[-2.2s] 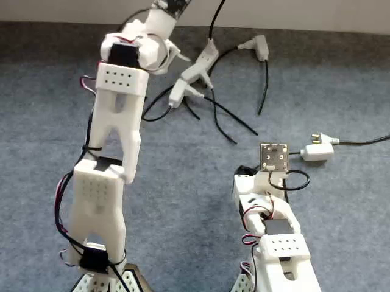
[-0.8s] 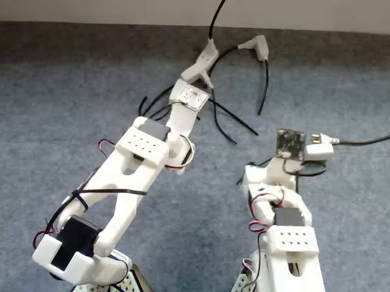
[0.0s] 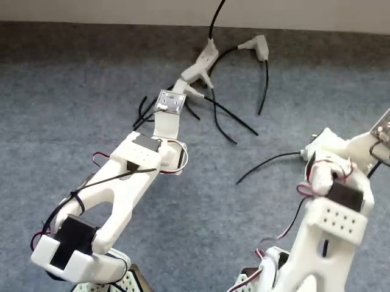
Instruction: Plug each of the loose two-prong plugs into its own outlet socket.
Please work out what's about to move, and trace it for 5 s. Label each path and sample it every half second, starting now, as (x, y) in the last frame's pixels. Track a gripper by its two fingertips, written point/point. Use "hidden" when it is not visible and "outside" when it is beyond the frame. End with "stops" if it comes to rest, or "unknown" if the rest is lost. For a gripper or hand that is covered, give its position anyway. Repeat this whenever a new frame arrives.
white outlet socket with short black cord: (317, 152) (318, 153) (319, 153) (299, 151) (267, 147) (231, 142) (199, 159) (194, 166) (199, 169) (199, 169) hidden
left gripper: (163, 157)/(174, 159) (163, 157)/(174, 159) (163, 157)/(174, 159) (158, 156)/(169, 157) (150, 153)/(160, 154) (143, 151)/(153, 151) (128, 146)/(138, 144) (124, 145)/(134, 142) stops
right gripper: (309, 146)/(319, 164) (311, 145)/(320, 163) (314, 144)/(321, 162) (294, 143)/(303, 158) (260, 141)/(273, 152) (223, 137)/(239, 144) (190, 153)/(208, 158) (184, 162)/(203, 165) (186, 164)/(208, 167) (179, 166)/(205, 166) (168, 172)/(192, 165)

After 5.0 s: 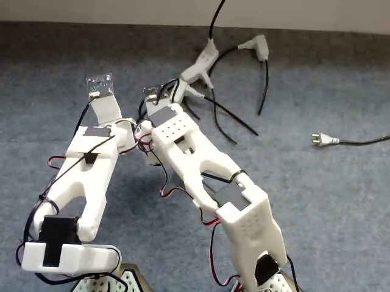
right gripper: (168, 172)/(192, 165) (167, 145)/(190, 139) (205, 141)/(224, 134) (182, 175)/(198, 159) (227, 163)/(244, 155) (273, 151)/(290, 150) (319, 139)/(336, 145) (323, 137)/(337, 145) (326, 134)/(338, 146) stops

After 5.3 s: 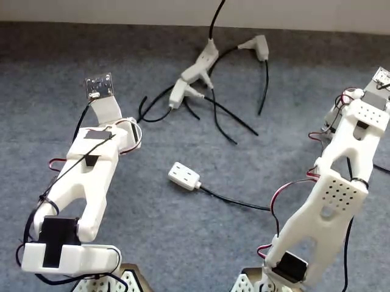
white two-prong plug with black cord: hidden hidden hidden hidden hidden hidden (203, 103) hidden (116, 150) stops
left gripper: (124, 144)/(133, 141) (124, 144)/(133, 141) (124, 144)/(133, 141) (124, 144)/(133, 141) (124, 144)/(133, 141) (123, 144)/(133, 141) (119, 144)/(129, 140) (52, 143)/(60, 137) (36, 144)/(44, 137) (70, 123)/(81, 120) (97, 120)/(112, 120)
right gripper: (328, 133)/(339, 144) (327, 133)/(341, 138) (327, 141)/(343, 133) (326, 141)/(338, 130) (320, 119)/(331, 114) (275, 95)/(287, 92) (197, 102)/(210, 102) (124, 123)/(137, 126) (111, 143)/(123, 146) (154, 117)/(169, 115) (213, 107)/(229, 106)

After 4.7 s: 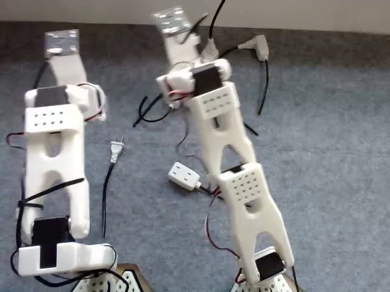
white two-prong plug with black cord: (116, 150) (116, 150) (116, 150) (116, 150) (116, 150) (116, 149) (116, 149) (120, 149) (132, 151) stops
left gripper: (87, 113)/(99, 111) (104, 125)/(120, 125) (110, 136)/(129, 138) (109, 144)/(128, 145) (108, 147)/(127, 148) (108, 147)/(125, 149) (108, 148)/(122, 149) (112, 148)/(128, 151) (123, 150)/(146, 156) (120, 149)/(144, 155) (124, 150)/(148, 155)
right gripper: (175, 102)/(191, 97) (238, 110)/(254, 112) (266, 120)/(282, 125) (268, 123)/(284, 129) stops

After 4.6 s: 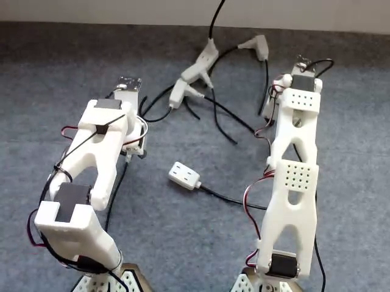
white two-prong plug with black cord: (131, 150) (134, 150) (134, 150) (134, 150) (134, 150) (135, 150) (155, 141) (172, 149) (172, 145) (157, 134) (159, 134)
left gripper: (119, 149)/(143, 155) (126, 150)/(149, 156) (124, 147)/(145, 153) (122, 145)/(141, 150) (124, 145)/(140, 150) (129, 147)/(142, 151) (150, 140)/(161, 145) (167, 145)/(179, 150) (167, 141)/(180, 145) (150, 133)/(164, 136) (152, 132)/(166, 133)
right gripper: (268, 123)/(284, 128) (268, 123)/(284, 128) (268, 123)/(284, 128) (268, 123)/(284, 128) (268, 123)/(284, 128) (268, 123)/(284, 128) (268, 123)/(284, 128) (268, 123)/(284, 128) (268, 123)/(284, 128) (268, 123)/(283, 128) (247, 103)/(263, 108)

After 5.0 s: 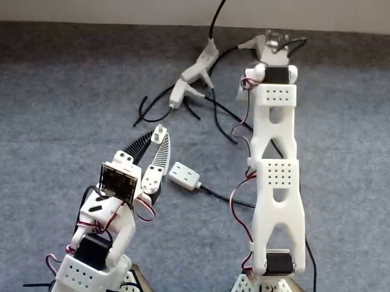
white two-prong plug with black cord: (159, 134) (150, 126) hidden hidden hidden hidden (151, 122) (148, 121) (145, 119) hidden hidden
left gripper: (152, 132)/(166, 133) (143, 123)/(158, 122) (142, 124)/(155, 124) (141, 125)/(152, 125) (139, 125)/(149, 125) (139, 119)/(149, 120) (145, 117)/(155, 118) (143, 115)/(154, 116) (140, 113)/(152, 114) (135, 119)/(148, 120) (172, 155)/(185, 160)
right gripper: (247, 103)/(263, 108) (221, 74)/(239, 79) (192, 99)/(210, 97) (163, 123)/(180, 116) (141, 141)/(157, 129) (147, 131)/(163, 122) (167, 114)/(184, 107) (206, 104)/(224, 101) (251, 97)/(269, 97) (265, 143)/(281, 145) (260, 173)/(275, 175)

